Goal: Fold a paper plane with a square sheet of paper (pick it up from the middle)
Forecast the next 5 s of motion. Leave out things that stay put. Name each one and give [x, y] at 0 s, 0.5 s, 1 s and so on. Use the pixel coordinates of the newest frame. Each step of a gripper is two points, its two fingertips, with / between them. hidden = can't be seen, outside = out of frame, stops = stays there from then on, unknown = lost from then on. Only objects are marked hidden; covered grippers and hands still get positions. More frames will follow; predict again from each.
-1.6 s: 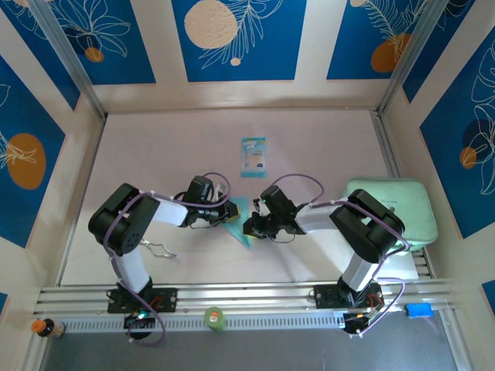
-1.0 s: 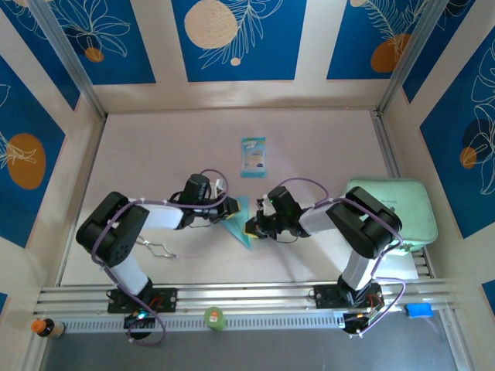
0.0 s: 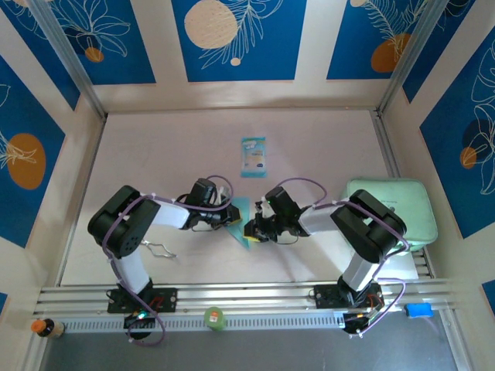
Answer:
robot's right gripper: [244, 235]/[246, 236] [247, 242]/[249, 242] [248, 246]/[249, 247] [251, 230]/[257, 232] [244, 235]/[250, 237] [243, 236]/[246, 237] [244, 238]/[247, 239] [246, 239]/[248, 240] [246, 241]/[246, 241] [246, 242]/[249, 243] [245, 232]/[246, 232]

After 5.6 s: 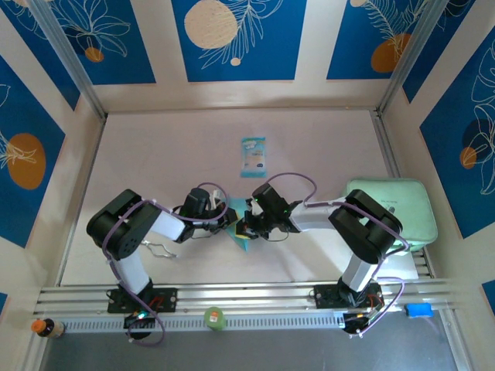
robot's right gripper: [237, 233]/[237, 233] [239, 238]/[239, 239] [239, 242]/[239, 242] [240, 251]/[240, 251] [246, 231]/[252, 234] [240, 229]/[244, 231] [242, 232]/[243, 232] [245, 232]/[245, 232] [245, 232]/[245, 232] [246, 236]/[247, 237] [247, 242]/[247, 242]

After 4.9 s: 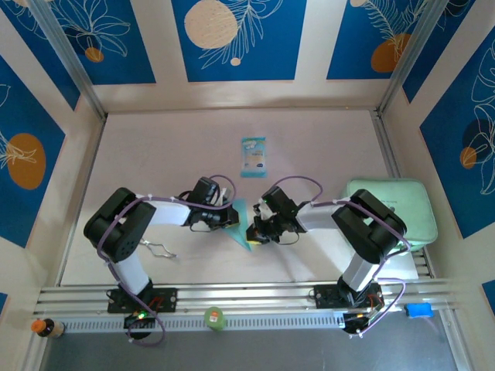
robot's right gripper: [247, 241]/[247, 241] [248, 245]/[250, 246] [249, 248]/[250, 248] [251, 250]/[251, 250] [251, 252]/[252, 252] [252, 254]/[252, 254] [259, 261]/[260, 261] [238, 233]/[239, 233] [240, 247]/[240, 247] [254, 251]/[254, 251] [243, 230]/[243, 230]

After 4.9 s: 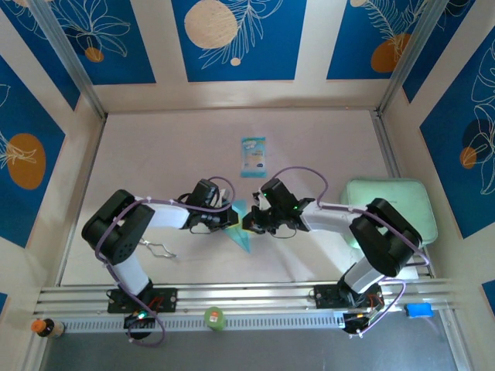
robot's left gripper: [237, 222]/[238, 222] [237, 222]/[238, 222] [237, 222]/[238, 222] [235, 222]/[235, 222] [237, 223]/[237, 223] [231, 213]/[231, 213] [220, 200]/[221, 200] [214, 193]/[214, 193] [237, 207]/[237, 207] [235, 213]/[235, 213] [235, 213]/[235, 213]
robot's right gripper: [243, 228]/[243, 228] [241, 231]/[241, 231] [242, 235]/[242, 235] [242, 236]/[242, 236] [242, 236]/[242, 236] [242, 236]/[242, 236] [242, 236]/[242, 237] [243, 237]/[243, 237] [243, 237]/[243, 237] [244, 238]/[244, 238] [247, 247]/[247, 247]

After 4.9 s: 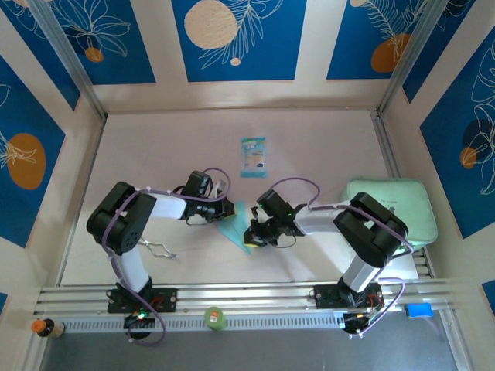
light blue folded paper: [234, 222] [234, 222] [234, 222] [236, 222] [241, 220] [245, 219] [253, 214] [265, 206] [264, 213] [253, 221] [254, 221]
robot's left gripper: [235, 213]/[235, 213] [235, 213]/[235, 213] [235, 213]/[235, 213] [234, 213]/[235, 212] [234, 213]/[234, 212] [227, 207]/[232, 204] [220, 205]/[225, 203] [209, 207]/[216, 204] [188, 207]/[200, 204] [183, 204]/[196, 200] [201, 203]/[209, 200]
robot's right gripper: [246, 243]/[246, 243] [257, 257]/[257, 257] [250, 250]/[255, 253] [246, 245]/[250, 247] [246, 239]/[248, 240] [251, 238]/[251, 238] [267, 230]/[267, 230] [275, 222]/[275, 222] [271, 232]/[272, 232] [247, 238]/[255, 235] [254, 227]/[256, 228]

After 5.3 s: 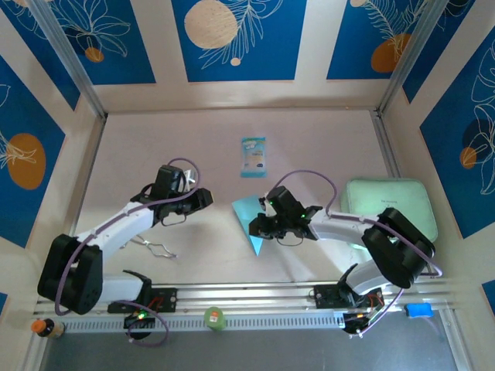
robot's left gripper: [205, 203]/[212, 200] [207, 208]/[213, 205] [211, 210]/[215, 208] [219, 211]/[222, 210] [228, 213]/[231, 212] [236, 211]/[238, 210] [242, 218]/[243, 217] [243, 223]/[244, 223] stops
robot's right gripper: [250, 232]/[251, 232] [247, 240]/[248, 240] [244, 240]/[244, 240] [248, 230]/[248, 231] [257, 231]/[257, 231] [250, 234]/[250, 234] [242, 237]/[243, 237] [243, 233]/[243, 233] [267, 223]/[272, 228] [264, 228]/[269, 232] [259, 225]/[264, 228]

